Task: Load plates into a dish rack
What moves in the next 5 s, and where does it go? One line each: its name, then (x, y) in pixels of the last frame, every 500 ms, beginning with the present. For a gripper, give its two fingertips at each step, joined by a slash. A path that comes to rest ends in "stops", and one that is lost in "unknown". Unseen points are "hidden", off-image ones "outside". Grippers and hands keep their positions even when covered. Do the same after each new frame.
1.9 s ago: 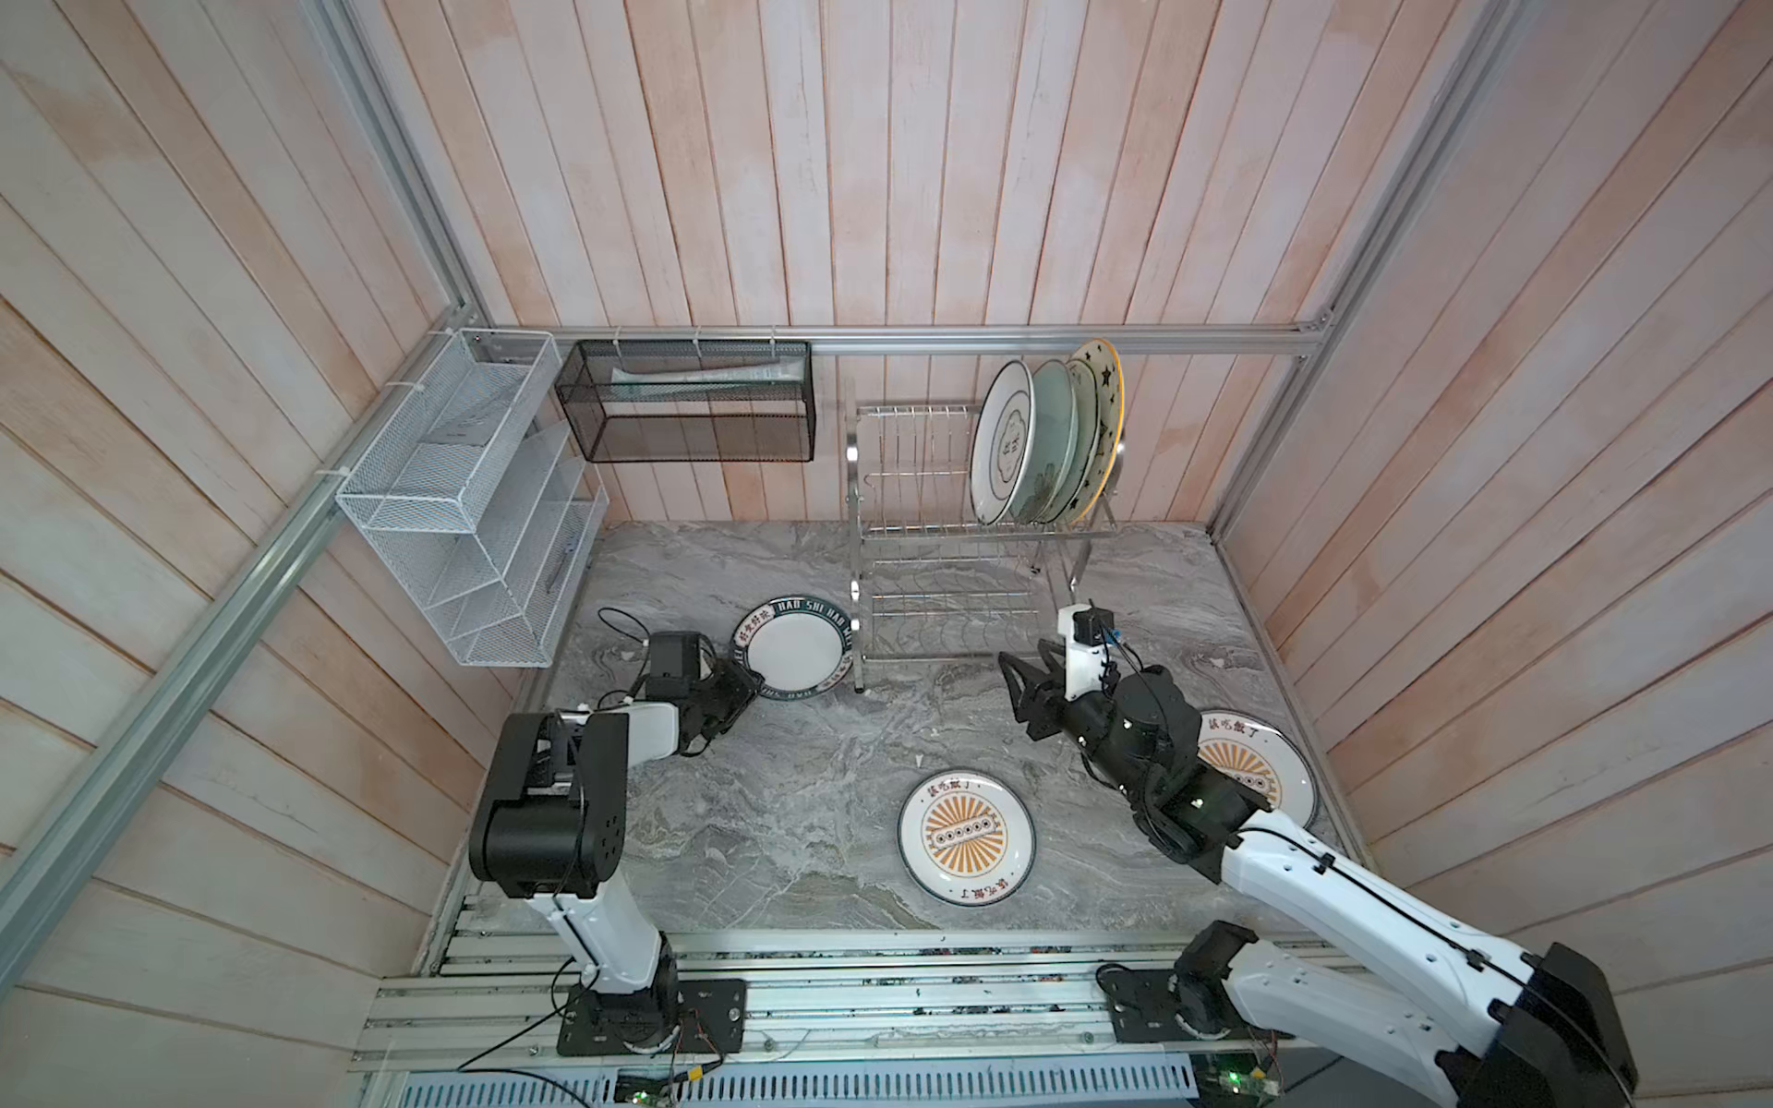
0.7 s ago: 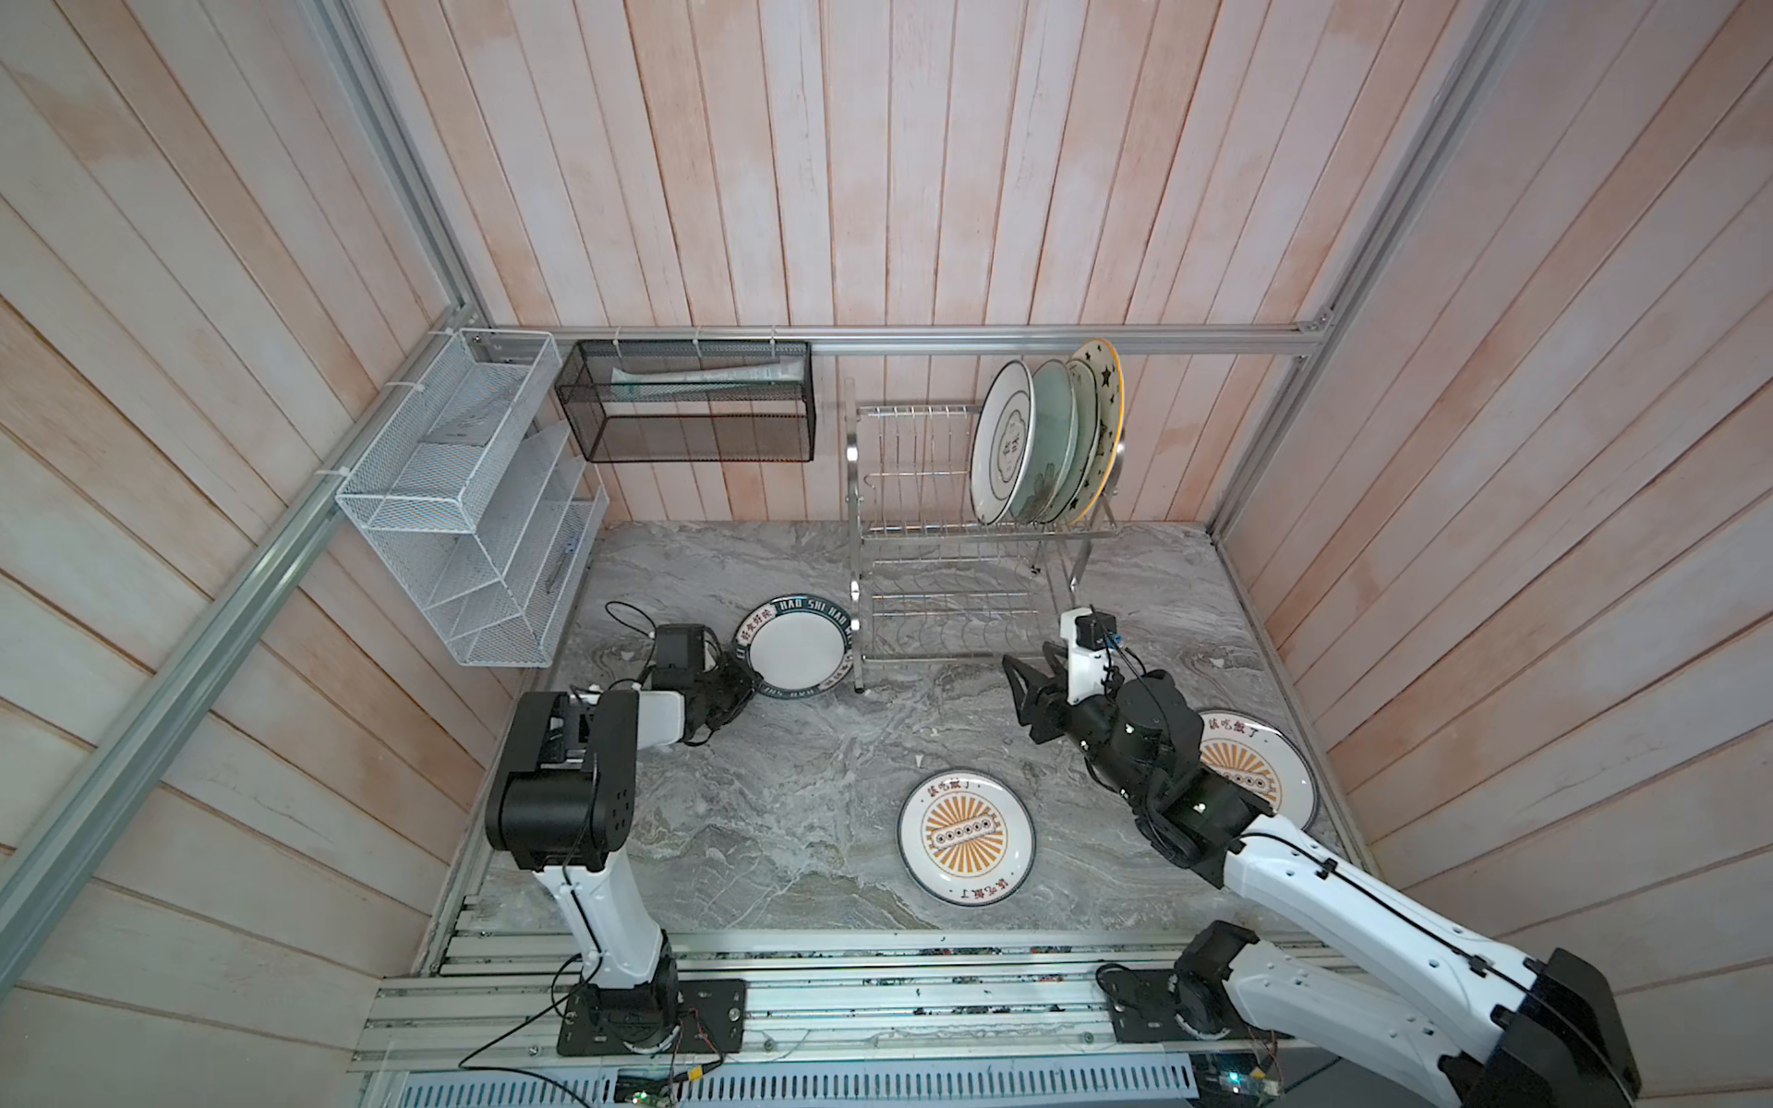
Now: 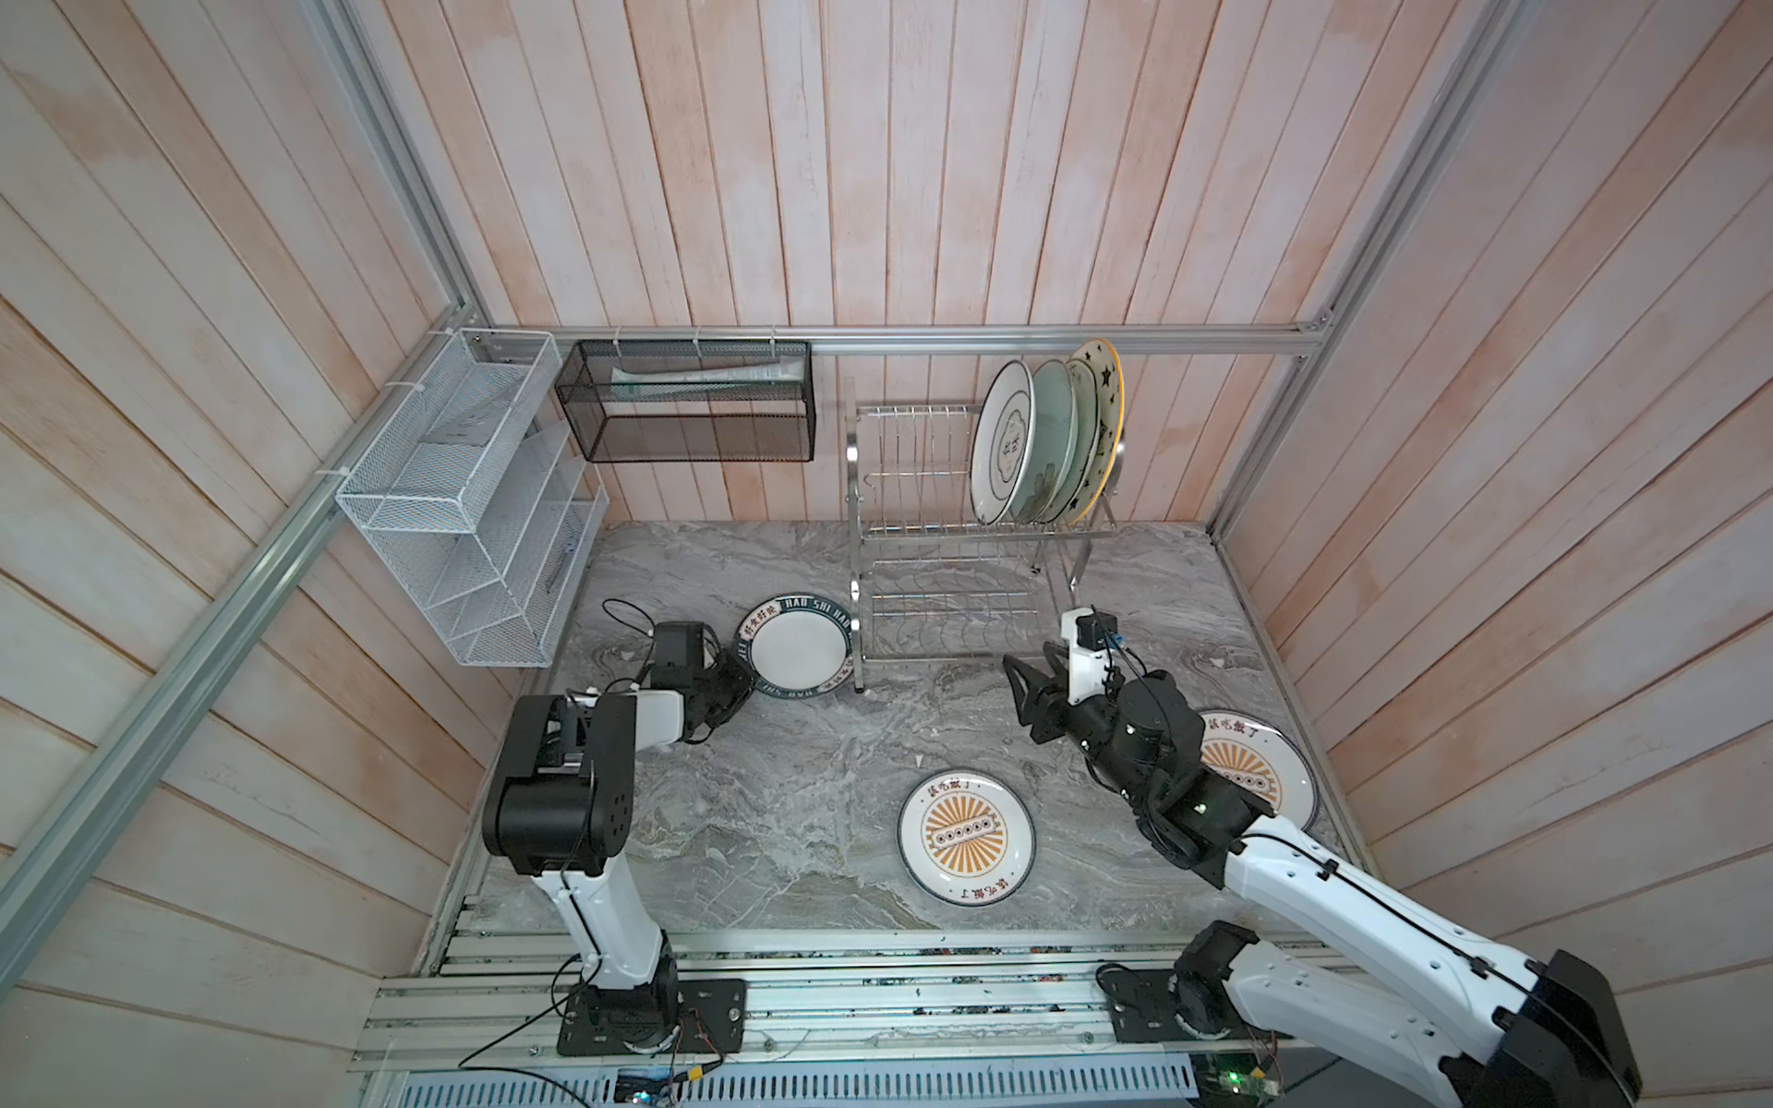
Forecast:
white plate with dark green lettered rim: (795, 645) (789, 645) (771, 650) (757, 642) (754, 622) (776, 621) (805, 641) (838, 654) (859, 655) (883, 660) (895, 668)
robot's left gripper: (754, 680)/(757, 676) (747, 673)/(749, 671) (722, 675)/(723, 674) (709, 671)/(710, 670) (703, 645)/(704, 644) (714, 637)/(715, 636) (738, 659)/(739, 658) (779, 672)/(780, 671) (789, 666)/(790, 666) (813, 669)/(815, 668) (826, 673)/(827, 673)
robot's right gripper: (1007, 658)/(1043, 647) (1007, 657)/(1043, 647) (1009, 657)/(1045, 646) (1009, 656)/(1046, 646) (1002, 661)/(1039, 650) (996, 665)/(1032, 653) (992, 663)/(1027, 652) (981, 660)/(1016, 648) (969, 662)/(1001, 650) (959, 659)/(985, 648) (954, 659)/(968, 653)

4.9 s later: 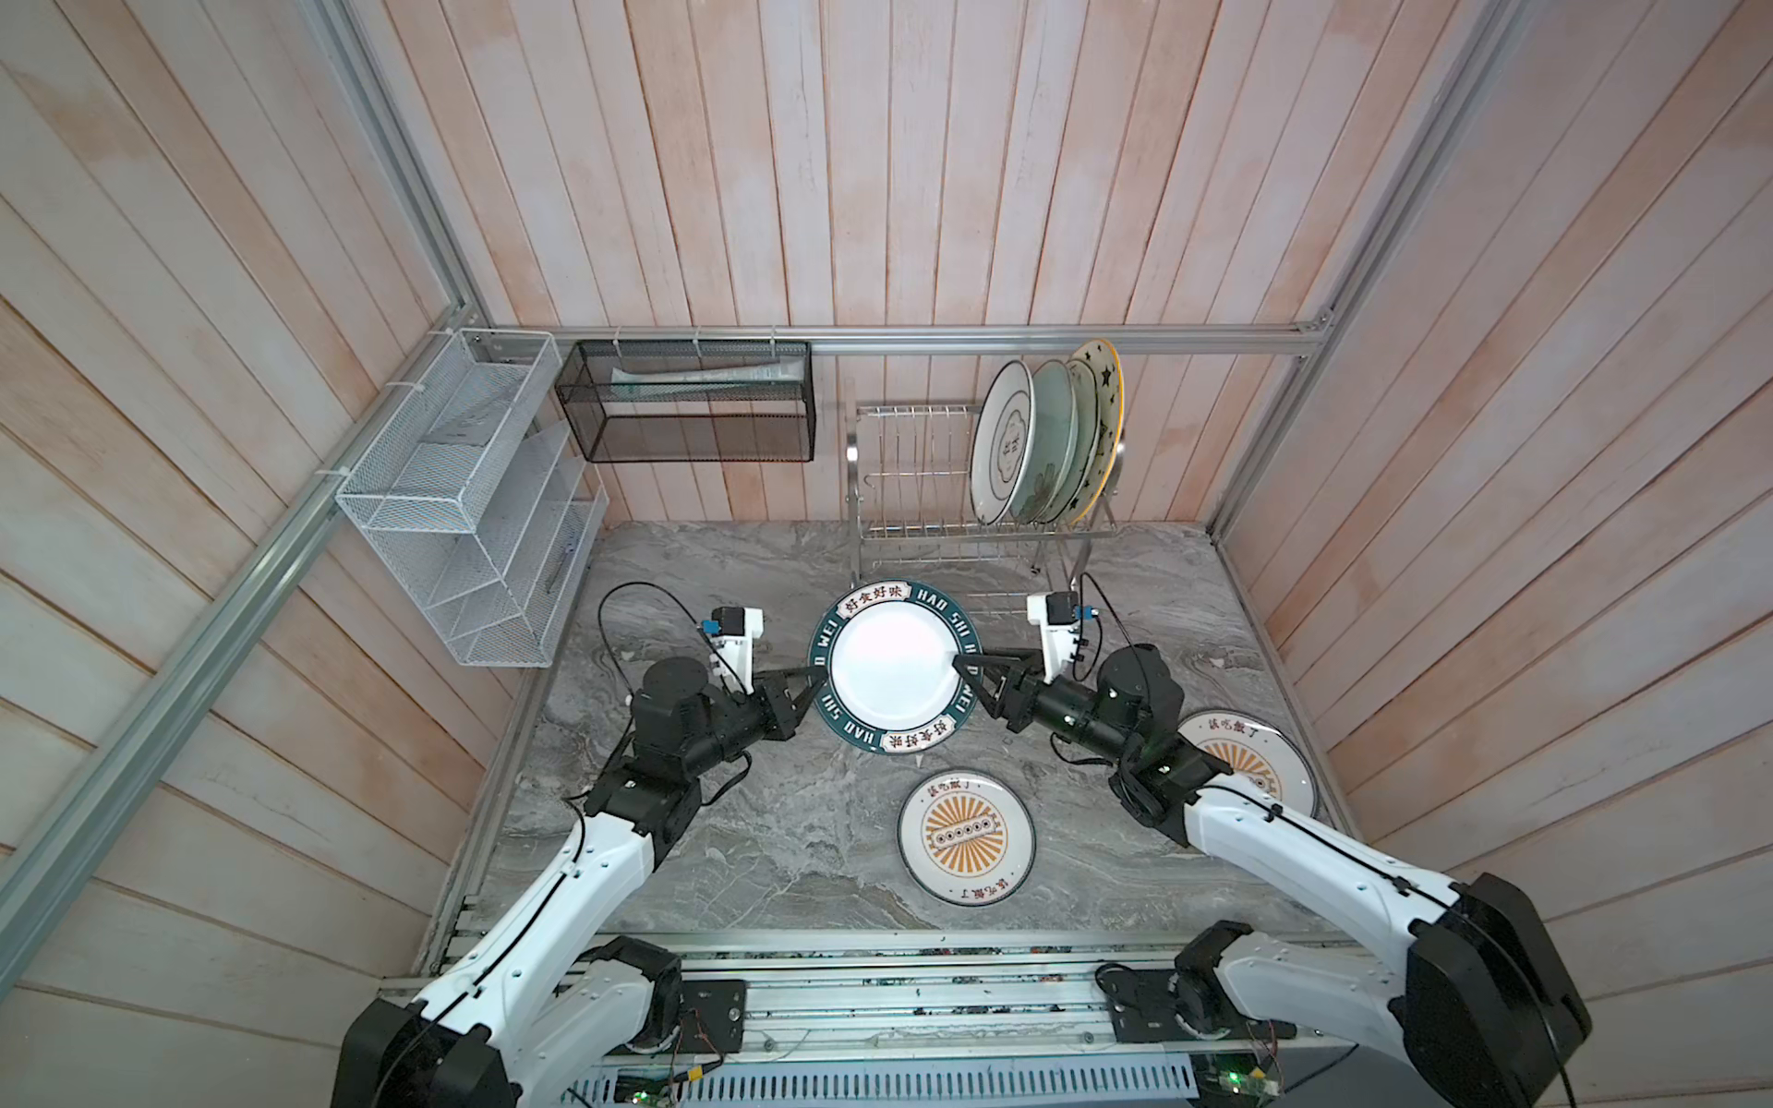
white plate with dark green lettered rim: (895, 668) (899, 670) (904, 670) (909, 671) (909, 673) (917, 670) (943, 656) (964, 633) (979, 568) (993, 467) (1002, 387)
robot's left gripper: (824, 673)/(826, 673) (828, 673)/(829, 673) (834, 671)/(835, 671) (837, 670)/(839, 670) (833, 669)/(843, 670) (827, 667)/(848, 667) (828, 667)/(849, 668) (838, 661)/(862, 664) (837, 664)/(861, 668) (832, 674)/(856, 680) (821, 684)/(846, 689)
robot's right gripper: (956, 659)/(970, 652) (947, 667)/(956, 662) (944, 673)/(949, 670) (945, 673)/(947, 672) (945, 674)/(947, 673) (955, 673)/(957, 672) (983, 662)/(985, 661) (1003, 647)/(1006, 645) (1021, 585)/(1024, 583) (1033, 483)/(1038, 480) (1046, 406)/(1052, 406)

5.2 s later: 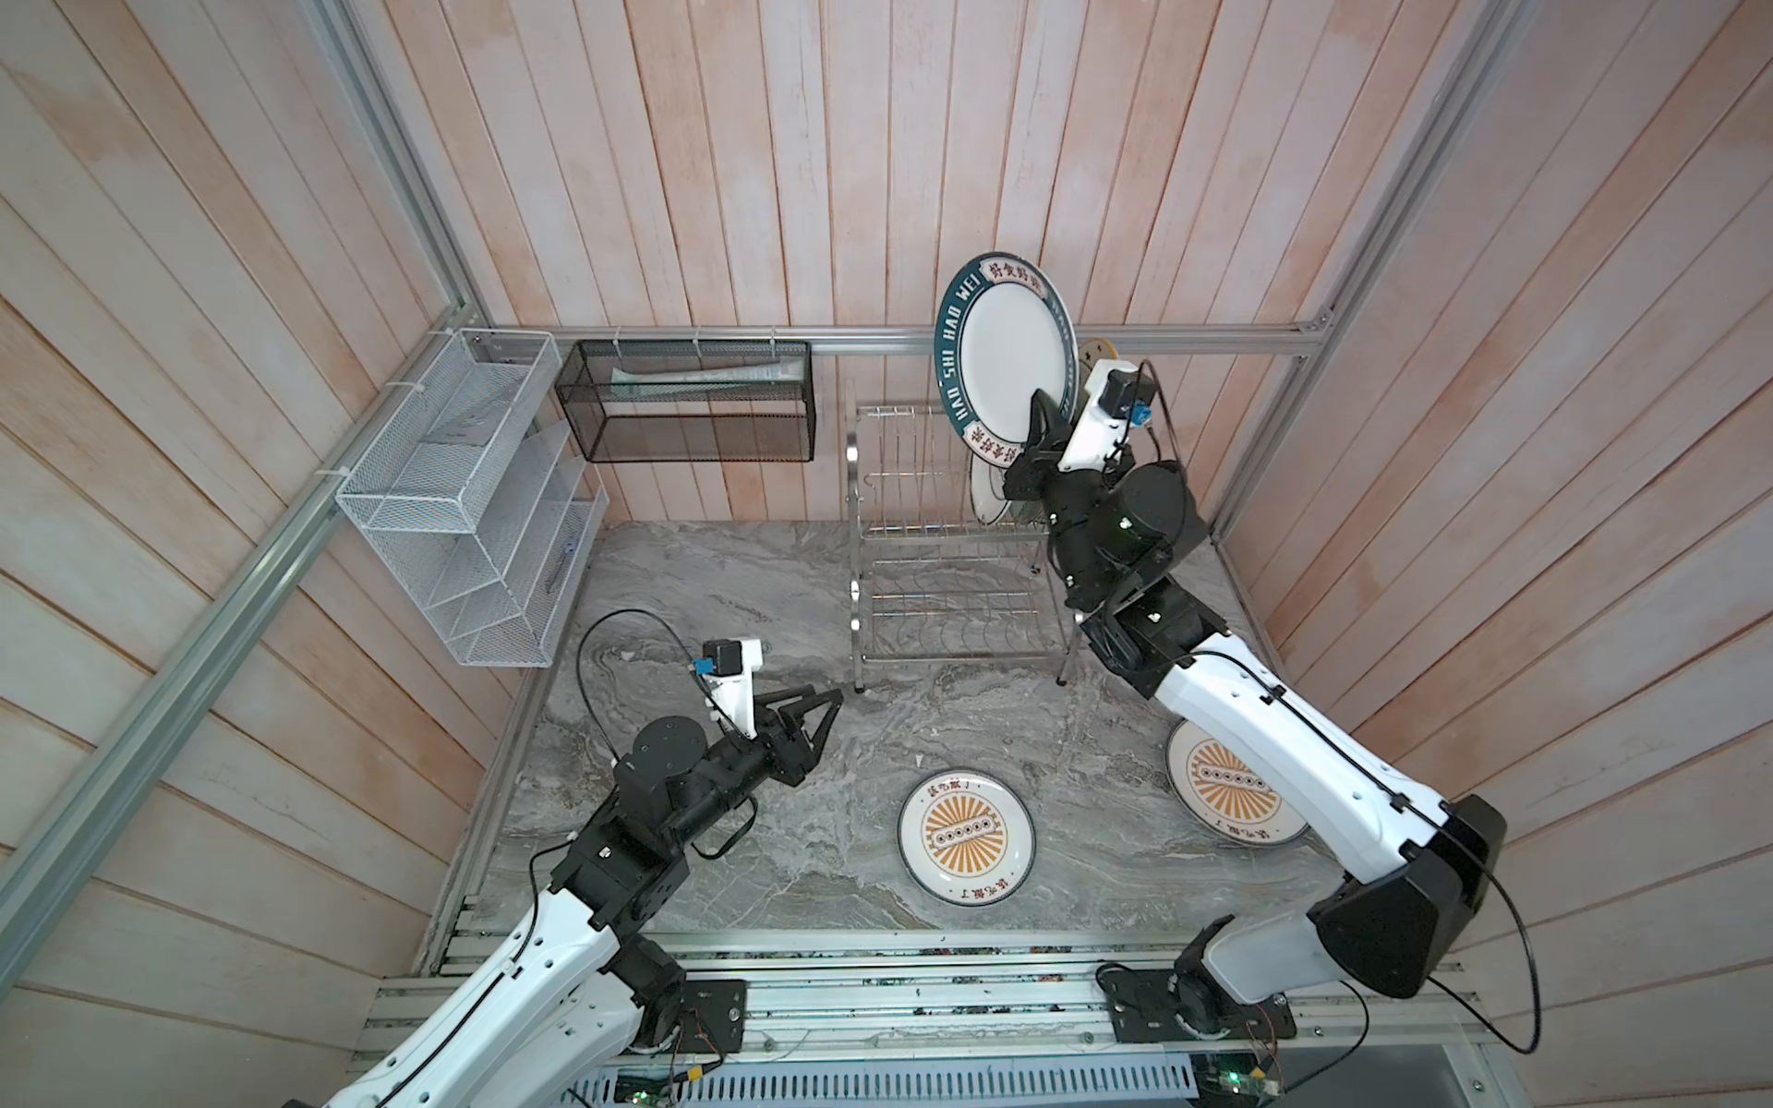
white plate with dark green lettered rim: (1006, 360) (975, 377) (957, 397) (942, 415) (946, 425) (949, 431) (952, 436) stops
robot's right gripper: (1037, 393)/(1042, 393) (997, 400)/(1002, 401) (965, 414)/(971, 415) (966, 424)/(972, 424) (969, 435)/(975, 435) (967, 445)/(972, 446) (965, 448)/(972, 449) (948, 447)/(973, 449) (951, 431)/(993, 434) (976, 410)/(1027, 415) (1033, 431)/(1093, 436)

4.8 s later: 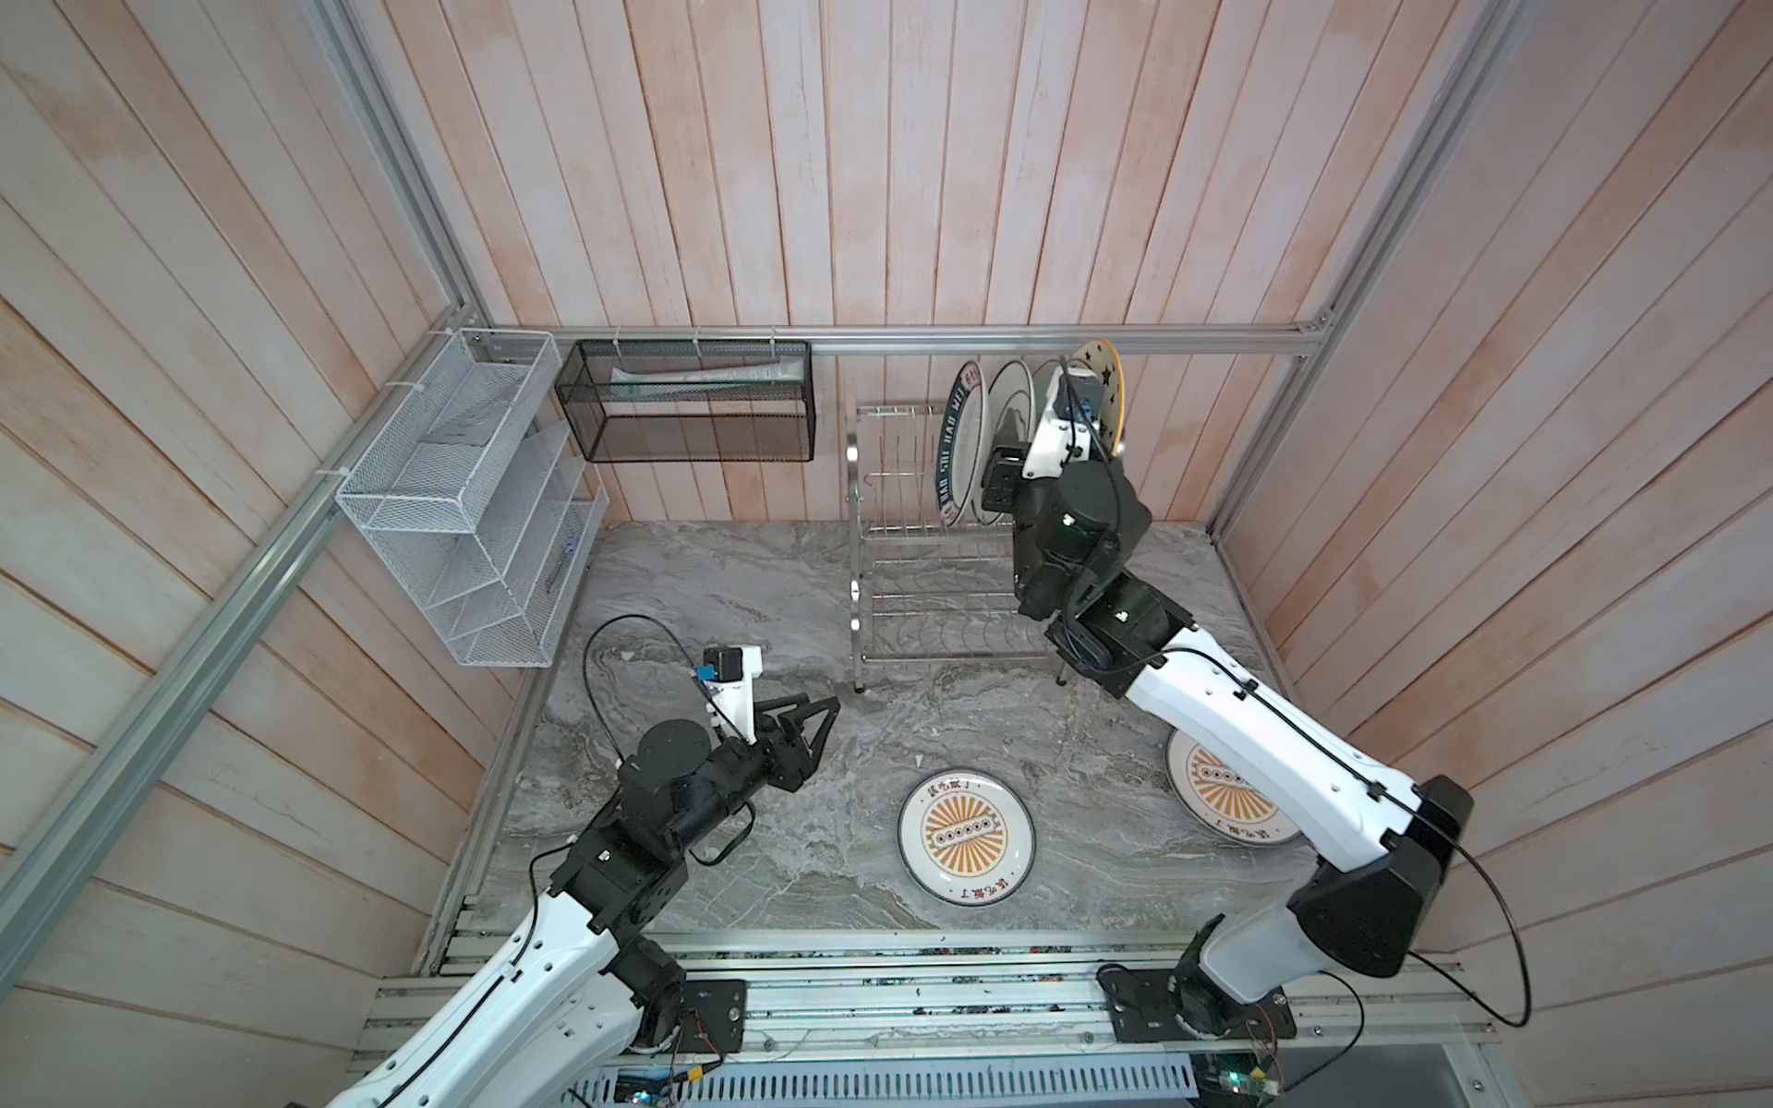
robot's left gripper: (809, 698)/(836, 703) (822, 694)/(850, 698) (830, 691)/(858, 693) (844, 708)/(872, 708) (875, 770)/(902, 767) (872, 785)/(899, 781) (872, 787)/(899, 782) (878, 806)/(905, 802) (893, 831)/(919, 826) stops
robot's right gripper: (1008, 413)/(1064, 419) (1047, 469)/(1106, 470) (1010, 584)/(1059, 572) (997, 681)/(1035, 675) (985, 705)/(1018, 702) (991, 747)/(1023, 747) (1003, 760)/(1034, 762) (1013, 806)/(1038, 810) (1006, 818)/(1024, 824) stops

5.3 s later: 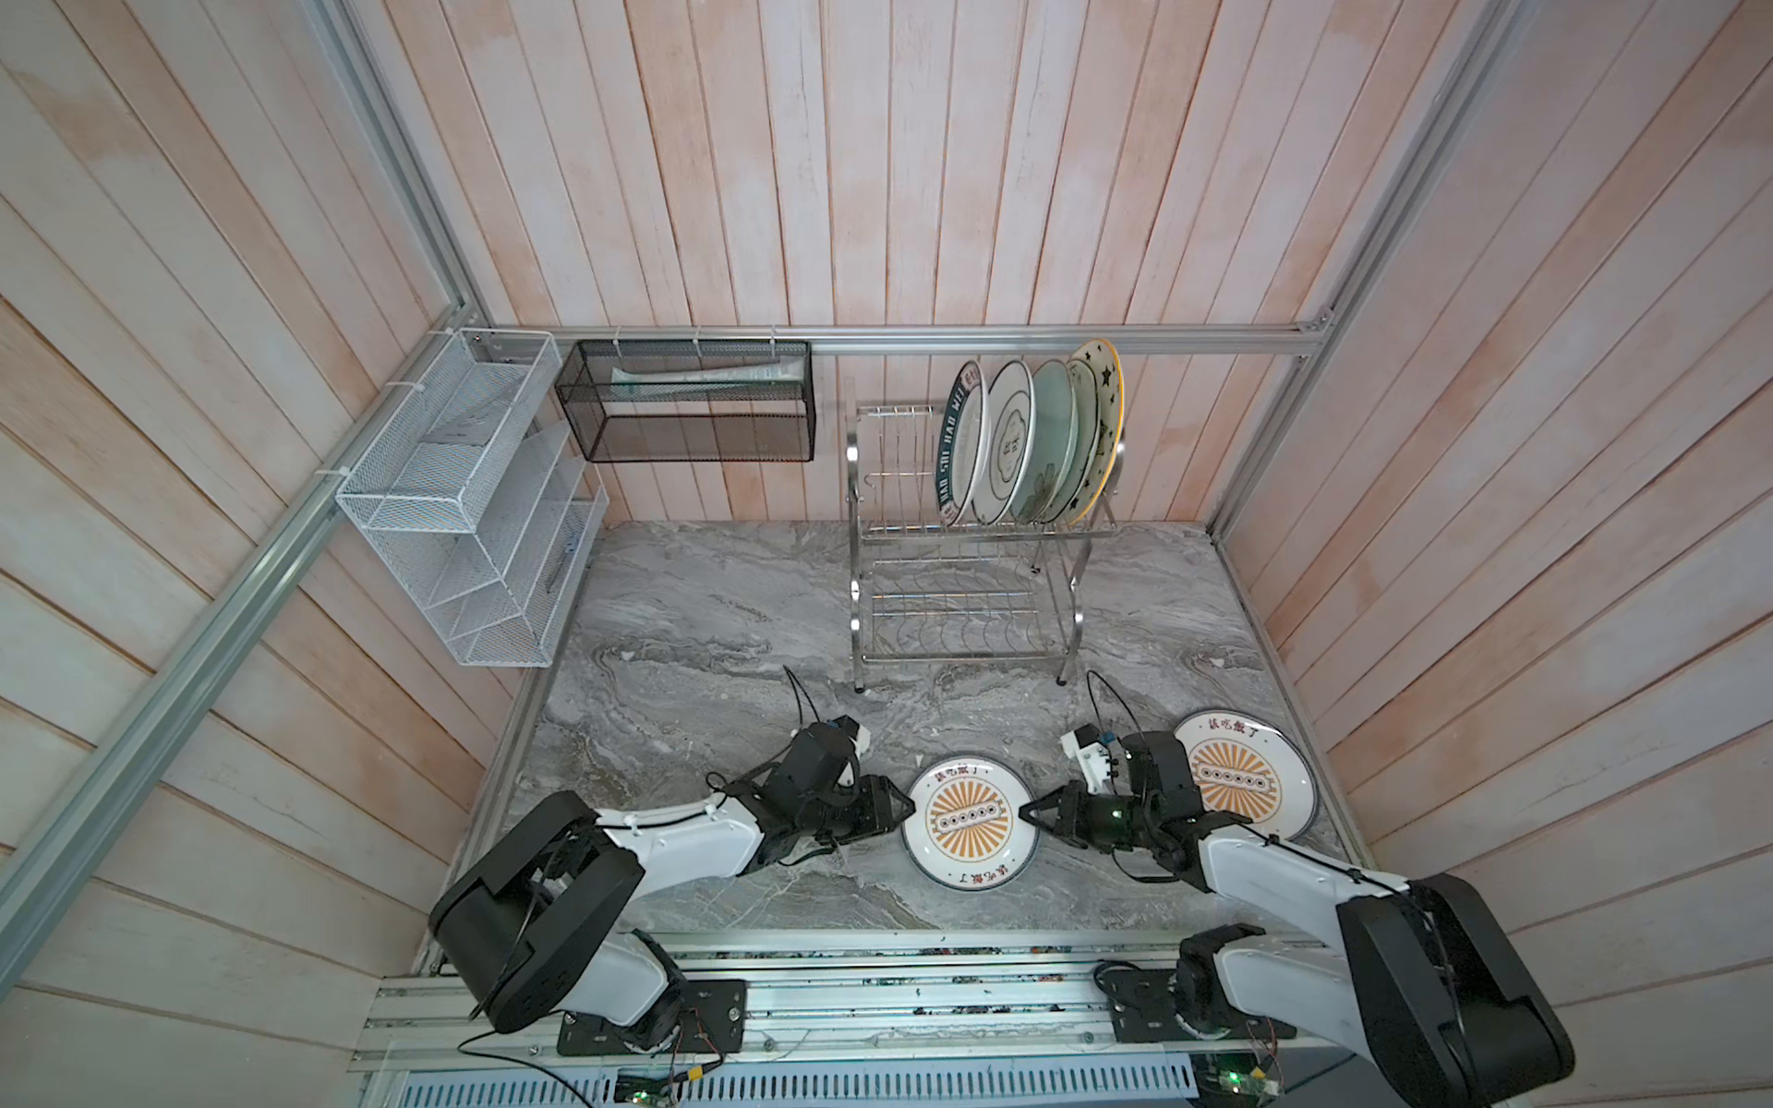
white plate with orange sunburst: (970, 823) (970, 756) (957, 726) (944, 710) (934, 698) (934, 695) (934, 693) (932, 692) (947, 654) (950, 575) (936, 486)
robot's left gripper: (888, 815)/(914, 808) (860, 750)/(885, 742) (874, 724)/(895, 719) (886, 716)/(900, 713) (890, 703)/(891, 702) (893, 701)/(894, 701) (892, 700)/(894, 699) (889, 707)/(903, 704) (875, 695)/(893, 695) (859, 700)/(878, 702) (856, 702)/(875, 705)
robot's right gripper: (1021, 813)/(1022, 813) (1023, 748)/(1024, 749) (1018, 697)/(1019, 698) (1002, 692)/(1003, 692) (986, 689)/(987, 689) (978, 686)/(982, 687) (972, 685)/(974, 686) (968, 683)/(969, 683) (990, 655)/(991, 655) (1016, 546)/(1018, 545) (992, 440)/(995, 439)

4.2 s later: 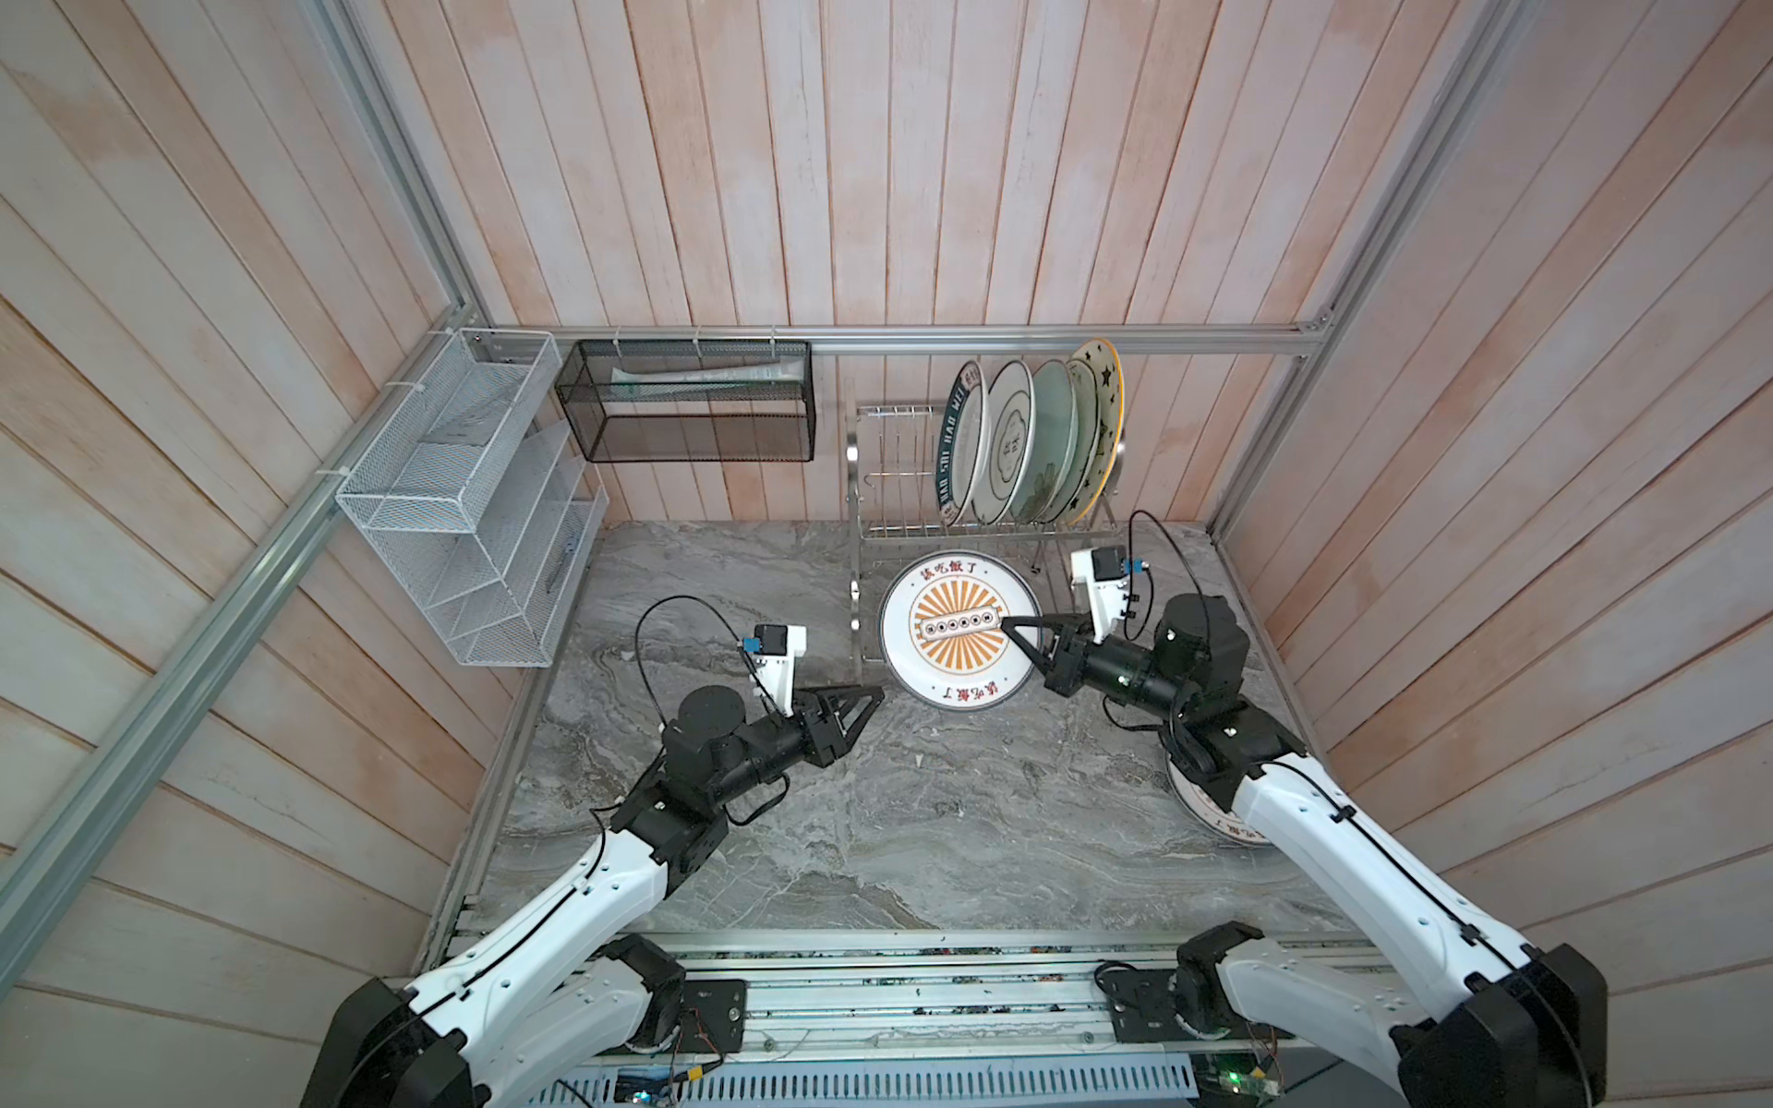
white plate with orange sunburst: (958, 629) (945, 540) (931, 451) (918, 386) (913, 416) (918, 431) (921, 438) (927, 442) (933, 445) (939, 452) (947, 452)
robot's left gripper: (863, 690)/(881, 693) (858, 700)/(877, 703) (853, 703)/(872, 707) (844, 709)/(863, 713) (841, 719)/(859, 723) stops
robot's right gripper: (1005, 622)/(1006, 621) (1011, 495)/(1014, 494) (986, 425)/(989, 425) (936, 384)/(940, 384) (929, 414)/(932, 414) (930, 431)/(933, 431) (932, 439)/(935, 439) (948, 425)/(952, 425) (946, 437)/(950, 438) (936, 452)/(947, 453) (924, 431)/(963, 433)

